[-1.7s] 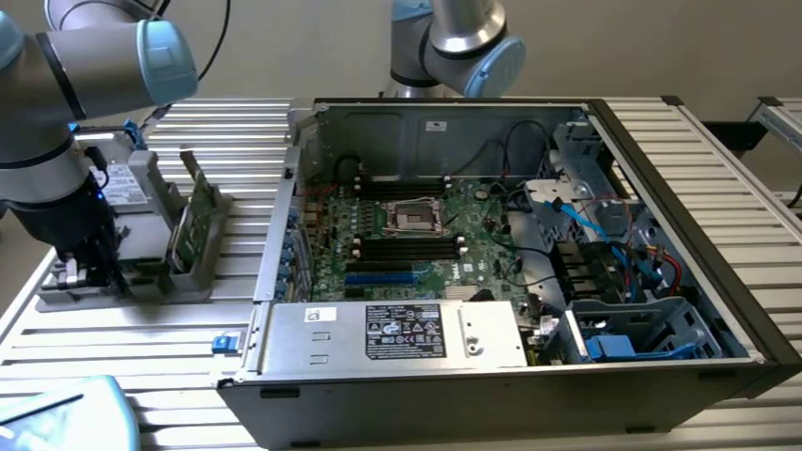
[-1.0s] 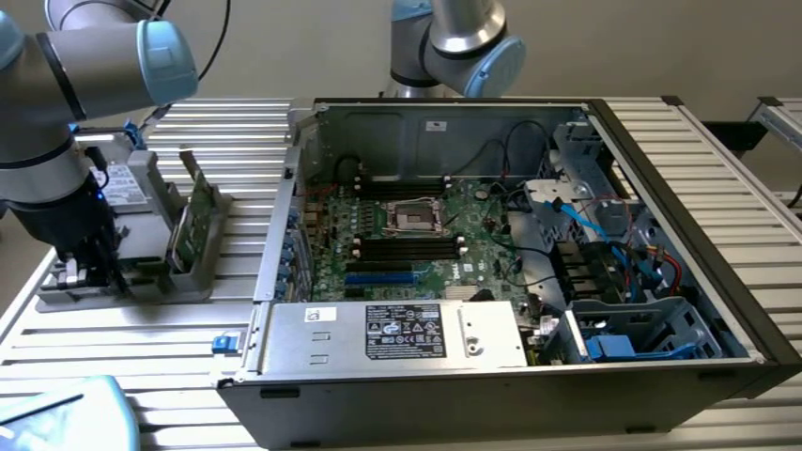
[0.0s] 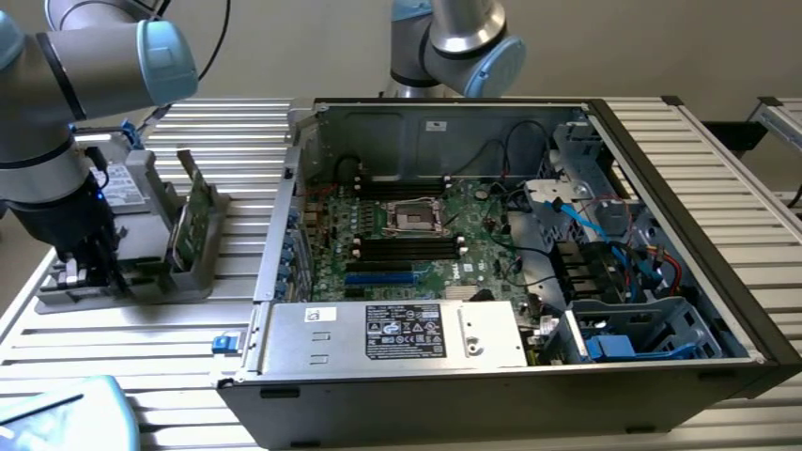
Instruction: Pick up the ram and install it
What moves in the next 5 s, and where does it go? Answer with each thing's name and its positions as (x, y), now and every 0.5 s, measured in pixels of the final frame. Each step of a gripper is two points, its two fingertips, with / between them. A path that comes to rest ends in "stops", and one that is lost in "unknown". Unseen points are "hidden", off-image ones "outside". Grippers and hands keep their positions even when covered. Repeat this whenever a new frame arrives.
green RAM stick: (102, 288) (102, 288) (102, 288) (102, 288) (102, 288) (101, 287) (99, 285) (98, 283) (97, 281) (94, 278) (91, 273)
black gripper: (118, 292)/(120, 286) (118, 292)/(120, 286) (118, 292)/(120, 286) (118, 292)/(120, 286) (118, 292)/(120, 286) (116, 290)/(119, 284) (115, 288)/(117, 282) (113, 286)/(115, 280) (111, 284)/(113, 278) (108, 280)/(111, 274) (105, 275)/(107, 269)

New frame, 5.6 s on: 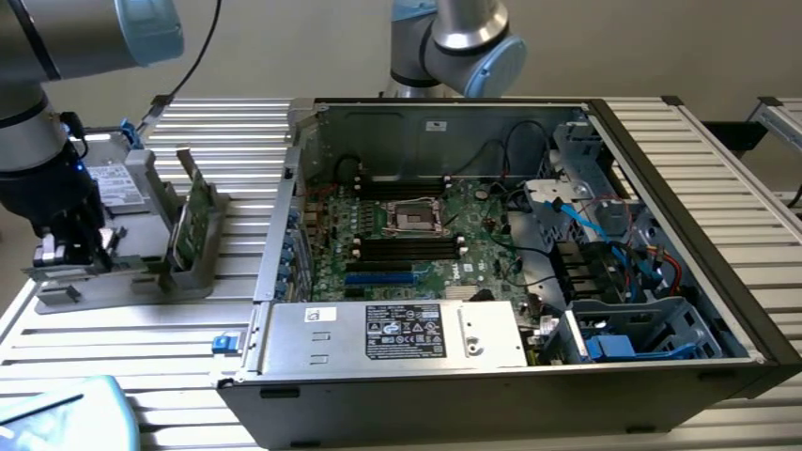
green RAM stick: (86, 267) (78, 253) (76, 242) (78, 233) (83, 223) (90, 210) (98, 199) (106, 187) (113, 175) (125, 162) (138, 149)
black gripper: (100, 269)/(103, 263) (95, 257)/(97, 251) (95, 246)/(97, 239) (98, 236)/(100, 229) (103, 225)/(106, 219) (112, 212)/(114, 205) (120, 200)/(123, 194) (129, 188)/(131, 182) (137, 176)/(139, 170) (148, 164)/(150, 157) (160, 150)/(163, 144)

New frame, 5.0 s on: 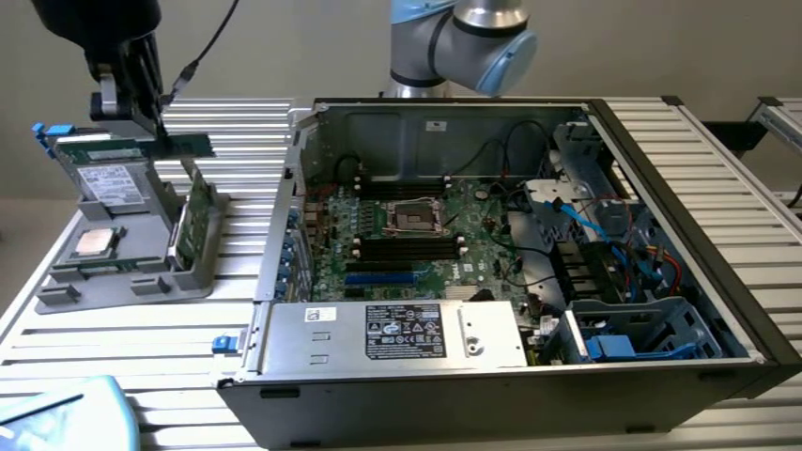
green RAM stick: (138, 149) (154, 144) (170, 139) (183, 138) (194, 140) (205, 142) (215, 144) (239, 147) (263, 150) (287, 154) (307, 156)
black gripper: (160, 150)/(163, 144) (176, 146)/(178, 139) (192, 141)/(193, 135) (204, 140)/(206, 134) (215, 142)/(217, 136) (226, 144)/(227, 138) (237, 147)/(238, 140) (260, 149)/(261, 143) (283, 153)/(283, 146) (307, 157)/(307, 150) (328, 159)/(328, 152)

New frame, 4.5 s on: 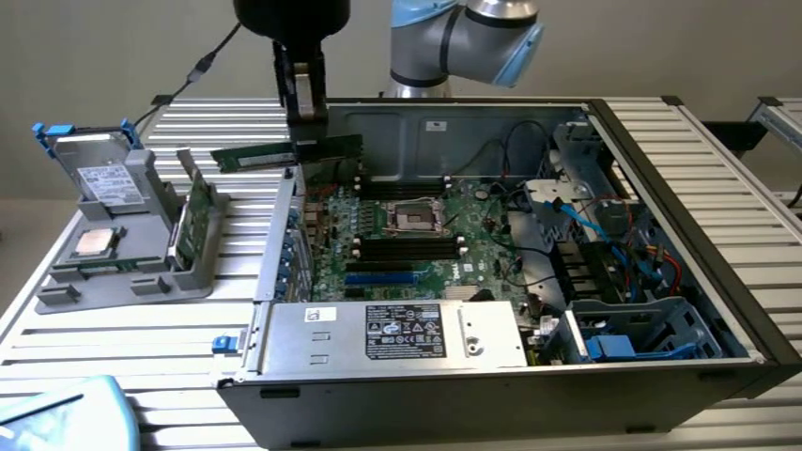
green RAM stick: (287, 154) (307, 156) (328, 158) (348, 159) (369, 161) (383, 164) (392, 167) (401, 171) (411, 175) (421, 177) (430, 176)
black gripper: (307, 157)/(307, 150) (328, 159)/(328, 152) (349, 161)/(349, 154) (369, 163)/(369, 156) (390, 165)/(390, 158) (404, 168)/(404, 161) (413, 171)/(413, 165) (422, 175)/(422, 168) (431, 178)/(431, 172) (441, 180)/(441, 174) (451, 178)/(451, 172)

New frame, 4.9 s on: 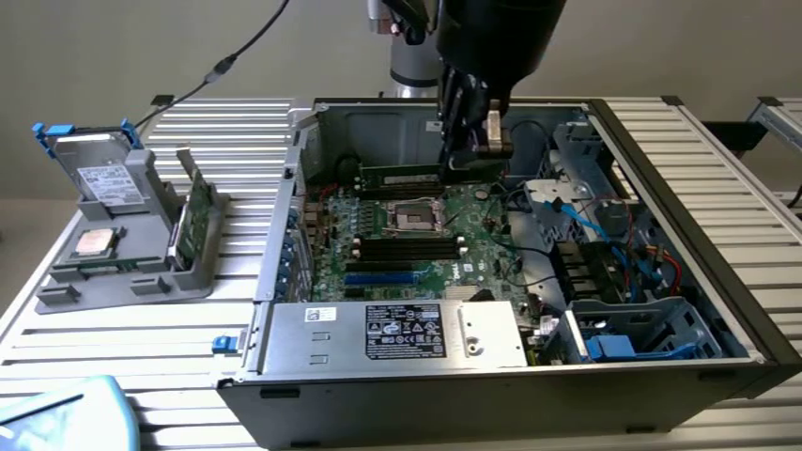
green RAM stick: (430, 177) (430, 172) (428, 168) (425, 167) stops
black gripper: (451, 179)/(451, 173) (450, 175)/(450, 169) (448, 171)/(448, 166) (444, 169)/(444, 164) stops

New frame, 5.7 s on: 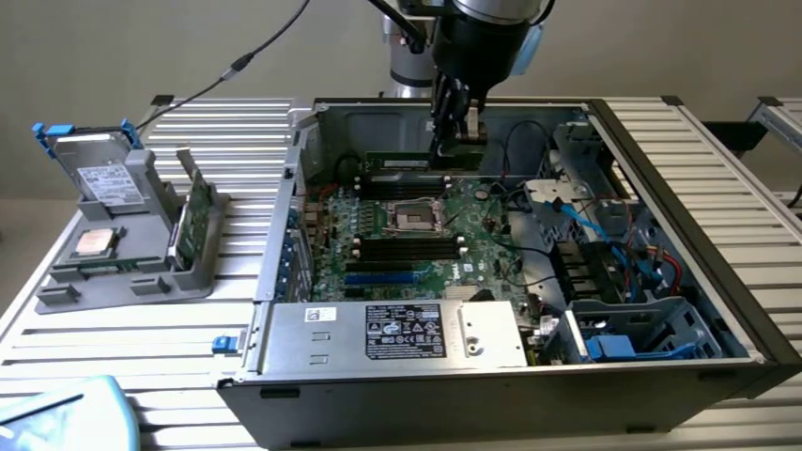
green RAM stick: (425, 162) (425, 162) (423, 162) (421, 163) (419, 167) (418, 175) (417, 185) (417, 194) (416, 203) (416, 209) (415, 213)
black gripper: (441, 164)/(441, 159) (441, 164)/(441, 159) (440, 164)/(440, 159) (437, 166)/(437, 161) (434, 170)/(434, 165) (433, 178)/(433, 173) (433, 186)/(433, 181) (433, 195)/(433, 190) (432, 204)/(432, 199) (432, 211)/(432, 206) (431, 214)/(431, 209)

